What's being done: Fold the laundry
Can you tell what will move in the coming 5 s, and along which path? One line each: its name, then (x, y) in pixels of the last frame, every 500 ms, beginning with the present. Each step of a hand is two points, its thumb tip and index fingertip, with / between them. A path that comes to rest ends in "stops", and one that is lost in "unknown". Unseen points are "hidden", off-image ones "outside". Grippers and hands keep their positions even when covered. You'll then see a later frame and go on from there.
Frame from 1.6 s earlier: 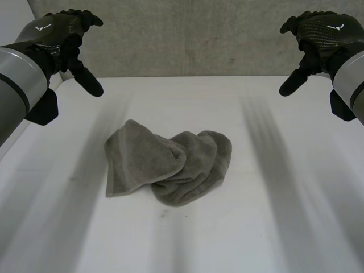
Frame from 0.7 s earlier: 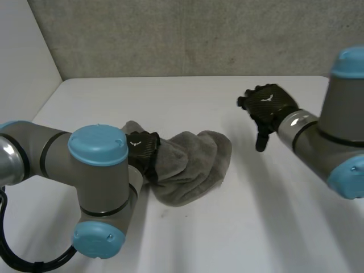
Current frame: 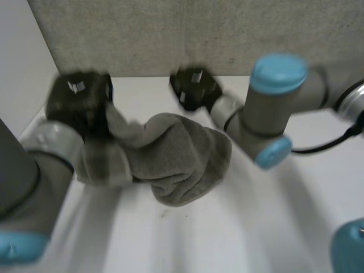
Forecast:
gray towel: (160, 156) (152, 149) (154, 129) (187, 110) (207, 167) (226, 179) (209, 135) (183, 70) (192, 160) (199, 168) (200, 164)
left hand: (105, 132)/(109, 108) (110, 123)/(123, 91) (112, 112)/(131, 73) (118, 121)/(132, 90) (139, 172)/(152, 147) (135, 186)/(149, 160) (128, 133)/(141, 113) (119, 68)/(128, 58) (131, 172)/(142, 151) (132, 177)/(144, 154) (132, 164)/(143, 142)
right hand: (188, 108)/(172, 84) (189, 129)/(175, 92) (201, 123)/(189, 82) (239, 96)/(227, 74) (247, 175)/(231, 147) (246, 150)/(228, 119) (251, 117)/(241, 102) (271, 86)/(260, 65) (261, 178)/(241, 148) (257, 163)/(237, 129) (233, 148)/(221, 134)

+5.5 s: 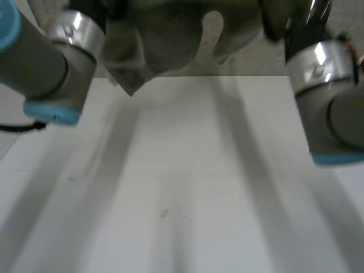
gray towel: (179, 28) (180, 132) (181, 152) (182, 150) (184, 148) (186, 149) (190, 154) (195, 76) (195, 82) (193, 114) (191, 146)
left hand: (111, 11)/(121, 0) (124, 164)/(139, 147) (115, 192)/(127, 172) (116, 184)/(125, 164) (121, 175)/(128, 156) (114, 169)/(123, 149) (90, 166)/(107, 146) (90, 42)/(103, 29) (91, 57)/(103, 43) (92, 114)/(103, 96) (92, 171)/(104, 149)
right hand: (272, 34)/(264, 9) (251, 164)/(235, 140) (260, 172)/(249, 152) (262, 171)/(252, 151) (260, 175)/(250, 154) (269, 173)/(254, 152) (294, 162)/(270, 141) (305, 39)/(291, 28) (302, 58)/(292, 45) (296, 120)/(288, 102) (290, 183)/(283, 159)

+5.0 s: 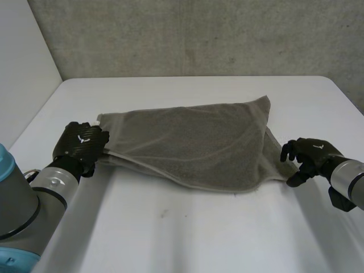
gray towel: (191, 146) (189, 142) (187, 138) (209, 180) (206, 172) (206, 167) (206, 166) (225, 170) (216, 175) (195, 177) (195, 178)
left hand: (92, 171)/(104, 149) (92, 173)/(104, 151) (92, 176)/(105, 154) (85, 201)/(102, 181) (106, 148)/(120, 127) (106, 138)/(125, 103) (99, 154)/(119, 109) (94, 162)/(115, 111) (94, 163)/(115, 111) (122, 168)/(144, 113) (136, 170)/(157, 114)
right hand: (290, 183)/(283, 159) (291, 164)/(284, 145) (291, 145)/(285, 130) (335, 186)/(314, 168) (300, 150)/(289, 134) (302, 132)/(292, 106) (316, 167)/(305, 145) (344, 170)/(335, 149) (239, 186)/(221, 163) (205, 199)/(183, 160) (246, 187)/(229, 145)

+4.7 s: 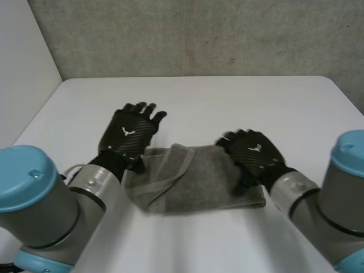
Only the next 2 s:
gray towel: (195, 179) (195, 178) (196, 176) (179, 180) (175, 181)
left hand: (140, 170)/(164, 114) (133, 170)/(153, 113) (126, 169)/(142, 113) (111, 161)/(118, 102) (149, 174)/(159, 120)
right hand: (237, 192)/(218, 143) (252, 184)/(235, 146) (268, 177)/(253, 150) (178, 202)/(149, 169) (202, 180)/(187, 136)

